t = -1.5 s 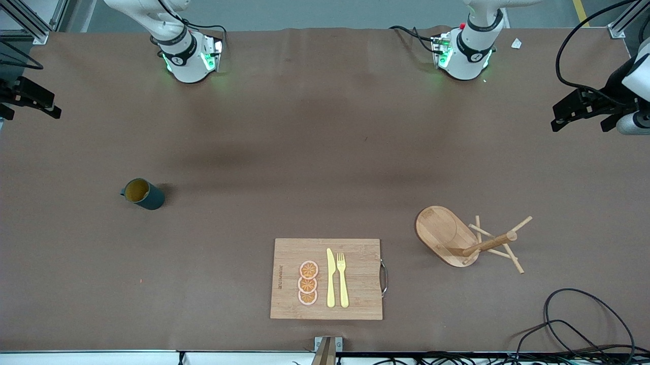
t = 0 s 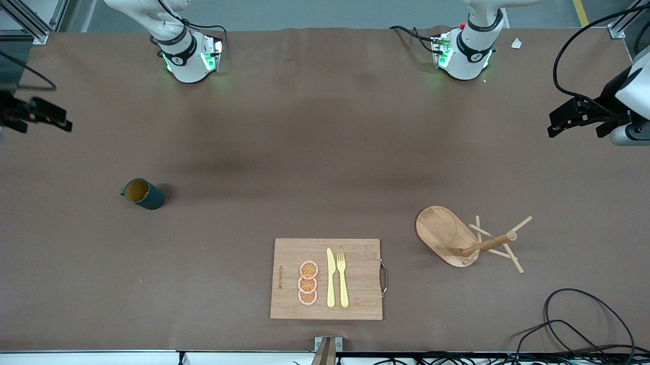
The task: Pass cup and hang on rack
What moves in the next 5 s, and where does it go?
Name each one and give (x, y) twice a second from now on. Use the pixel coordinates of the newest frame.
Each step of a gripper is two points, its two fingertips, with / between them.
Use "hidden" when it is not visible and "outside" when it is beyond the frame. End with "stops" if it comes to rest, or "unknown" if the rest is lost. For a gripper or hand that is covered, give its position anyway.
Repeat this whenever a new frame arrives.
dark teal cup: (143, 194) (143, 194) (143, 194) (145, 193) (156, 189) (211, 180) (283, 173) (324, 181) (330, 185) stops
robot's right gripper: (29, 131)/(70, 130) (73, 188)/(106, 183) (103, 201)/(129, 188) (125, 201)/(134, 194) (137, 196)/(138, 195) (199, 182)/(200, 182) (274, 172)/(275, 172) (313, 179)/(314, 179) (321, 182)/(323, 182) (314, 178)/(334, 183) (264, 179)/(295, 183)

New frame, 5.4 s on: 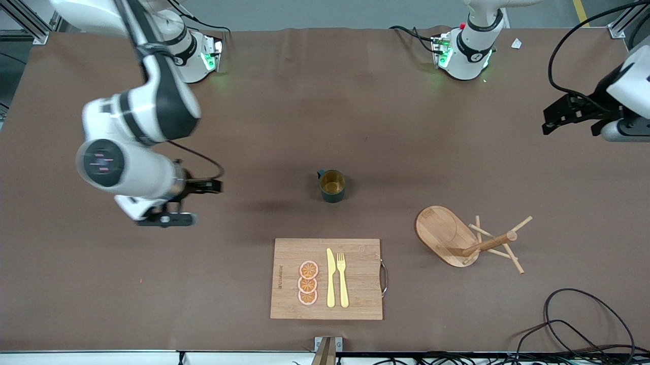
robot's left gripper: (544, 131)/(589, 132) (499, 140)/(541, 140) (437, 156)/(476, 152) (364, 162)/(399, 154) (327, 164)/(358, 154) (303, 168)/(330, 155) (302, 176)/(324, 160) (309, 175)/(327, 159) (316, 179)/(330, 167) (320, 178)/(328, 170) (319, 180)/(324, 176)
robot's right gripper: (178, 190)/(212, 190) (85, 186)/(121, 183) (47, 184)/(85, 184) (50, 178)/(88, 177) (44, 168)/(83, 167) (37, 142)/(77, 142) (31, 121)/(72, 122) (24, 113)/(66, 113) (24, 114)/(66, 113) (18, 113)/(62, 112) (17, 112)/(60, 111)

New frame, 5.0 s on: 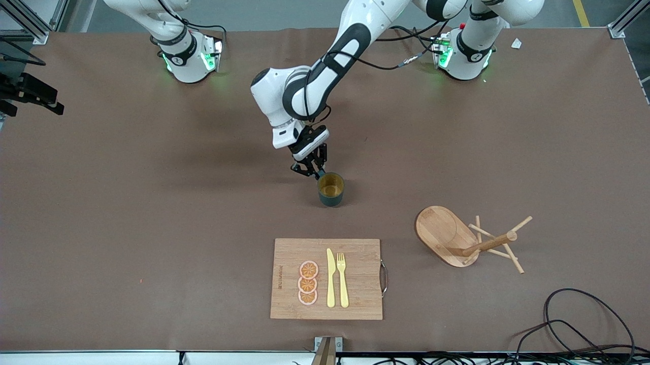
dark teal cup: (330, 189) (352, 201) (383, 216) (407, 225) (425, 225) (437, 223) (448, 223) (457, 228) (467, 232) (474, 235) (476, 237)
robot's left gripper: (319, 180)/(324, 176) (331, 189)/(336, 185) (370, 201)/(375, 195) (396, 211)/(401, 205) (421, 213)/(423, 206) (442, 215)/(443, 207) (454, 214)/(455, 207) (463, 219)/(463, 212) (476, 225)/(476, 217) (485, 228)/(485, 221) (486, 231)/(485, 223)

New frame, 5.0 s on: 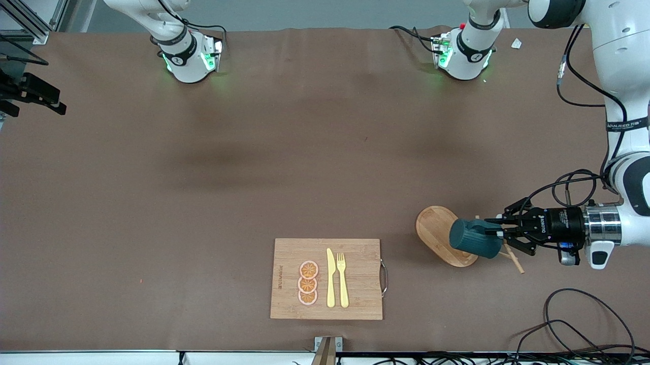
dark teal cup: (476, 237) (473, 225) (472, 227) stops
robot's left gripper: (486, 231)/(486, 223) (488, 240)/(486, 217) (493, 245)/(491, 211) (475, 223)/(481, 192) (476, 201)/(492, 174) (490, 180)/(519, 160) (516, 166)/(554, 151) (553, 142)/(597, 134) (557, 114)/(600, 111) (535, 107)/(578, 107) (540, 109)/(584, 107)

